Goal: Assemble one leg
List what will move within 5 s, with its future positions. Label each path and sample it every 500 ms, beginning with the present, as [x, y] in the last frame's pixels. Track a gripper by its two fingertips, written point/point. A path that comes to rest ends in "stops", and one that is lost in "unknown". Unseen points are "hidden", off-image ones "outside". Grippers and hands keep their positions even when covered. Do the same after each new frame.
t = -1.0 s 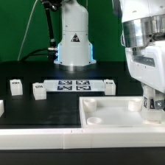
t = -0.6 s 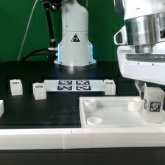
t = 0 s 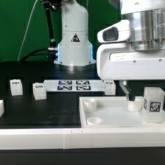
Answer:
white table leg with tags: [154, 105] [154, 105] [154, 105] [153, 105] [153, 105] [152, 105] [152, 105] [152, 105] [152, 105] [151, 105] [149, 105]
gripper: [135, 100]/outside [137, 104]/outside [143, 104]/[162, 103] [145, 103]/[160, 103] [148, 103]/[160, 105] [152, 102]/[157, 106] [151, 100]/[159, 108] [143, 100]/outside [137, 99]/outside [132, 103]/[164, 101] [141, 102]/[156, 102]

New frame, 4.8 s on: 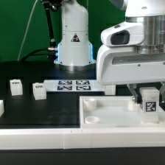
white table leg with tags: [150, 105] [148, 105] [149, 105] [151, 105] [151, 105] [152, 105] [152, 105] [152, 105] [152, 105] [150, 105] [142, 105]
white square tabletop: [119, 113] [119, 113] [119, 113] [119, 113] [119, 113] [120, 113] [120, 113] [120, 113] [120, 113] [119, 113] [114, 112]
gripper: [138, 103]/[159, 101] [141, 102]/[156, 102] [144, 102]/[156, 105] [150, 101]/[157, 105] [152, 101]/[156, 106] [144, 99]/outside [137, 100]/outside [136, 102]/outside [141, 103]/[164, 102] [145, 103]/[160, 103] [135, 103]/[150, 104]

